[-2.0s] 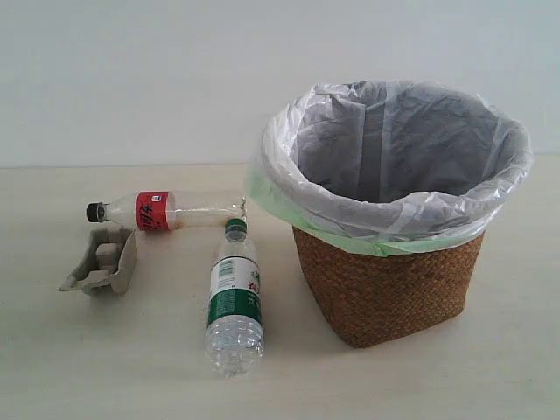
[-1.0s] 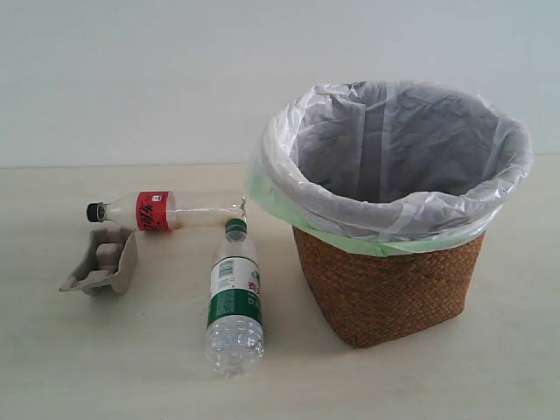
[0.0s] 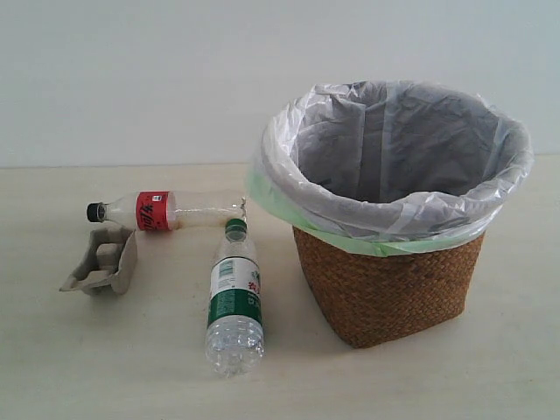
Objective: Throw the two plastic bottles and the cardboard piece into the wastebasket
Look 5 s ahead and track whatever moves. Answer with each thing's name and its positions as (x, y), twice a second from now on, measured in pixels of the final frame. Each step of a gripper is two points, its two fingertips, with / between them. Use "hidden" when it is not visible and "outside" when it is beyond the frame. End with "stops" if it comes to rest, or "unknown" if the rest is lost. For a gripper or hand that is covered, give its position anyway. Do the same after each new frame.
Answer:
gray cardboard egg carton piece: (103, 262) (103, 262) (103, 262) (103, 262) (104, 263) (93, 250) (58, 159) (183, 67) hidden hidden hidden
black robot gripper: outside (90, 255)/(97, 241) (99, 259)/(115, 253) (108, 265)/(138, 265) (110, 265)/(140, 260) (108, 250)/(120, 233) (71, 161)/(88, 148) (186, 58)/(205, 50) (263, 26)/(288, 29) (172, 53)/(231, 77) (92, 133)/(172, 151)

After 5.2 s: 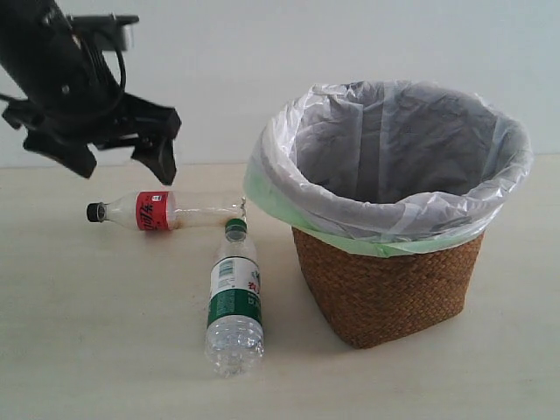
green-label water bottle: (235, 302) (235, 302) (232, 302) (210, 281) (183, 254) (86, 141) (84, 29) (285, 13) (336, 145) (358, 210) (359, 219)
black robot gripper: (88, 177)/(169, 184) (173, 261)/(241, 254) (195, 288)/(259, 289) (184, 274)/(242, 278) (165, 250)/(217, 254) (79, 137)/(113, 140) (0, 35)/(19, 35) outside (162, 36)/(230, 56) (167, 99)/(204, 111) (180, 188)/(194, 198)

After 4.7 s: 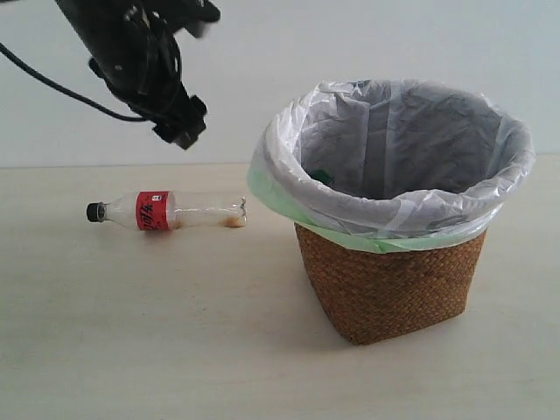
red-label cola bottle: (170, 211) (170, 211) (169, 218) (133, 162) (183, 117) (289, 81) (394, 44) (372, 168) (361, 201) stops
black robot gripper: (171, 142)/(186, 148) (185, 219)/(199, 231) (192, 229)/(200, 246) (165, 165)/(180, 181) outside outside outside outside outside outside outside

